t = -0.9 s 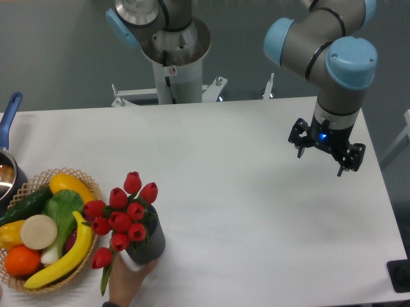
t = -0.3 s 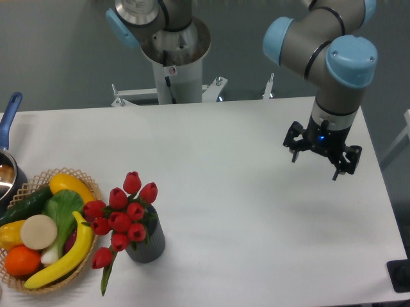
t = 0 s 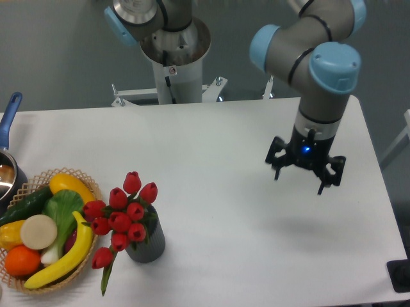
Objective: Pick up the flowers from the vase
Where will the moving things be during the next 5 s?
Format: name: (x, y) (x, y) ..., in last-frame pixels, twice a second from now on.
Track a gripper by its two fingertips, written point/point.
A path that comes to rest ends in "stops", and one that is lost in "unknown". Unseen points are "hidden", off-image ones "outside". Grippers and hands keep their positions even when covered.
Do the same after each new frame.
red tulip bouquet: (123, 220) (123, 220) (123, 220) (123, 220) (123, 220) (123, 220) (117, 214) (114, 208) (117, 205) (138, 198) (177, 192)
gripper: (316, 186)/(278, 171) (284, 223)/(242, 216) (239, 230)/(199, 216) (195, 216)/(159, 194) (170, 222)/(137, 194) (149, 229)/(121, 198) (125, 223)/(117, 214) (122, 213)/(122, 213) (120, 212)/(120, 212) (133, 209)/(133, 209) (166, 197)/(166, 197)

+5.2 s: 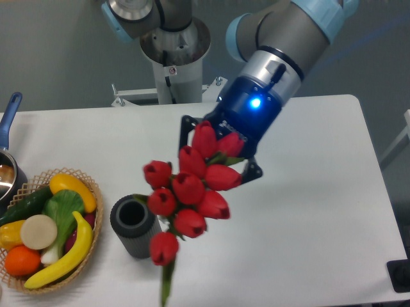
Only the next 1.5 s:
red tulip bouquet: (192, 190) (245, 209) (273, 209) (289, 198)
gripper: (180, 199)/(180, 199) (250, 221)/(250, 221) (278, 204)/(278, 204) (292, 188)/(292, 188)

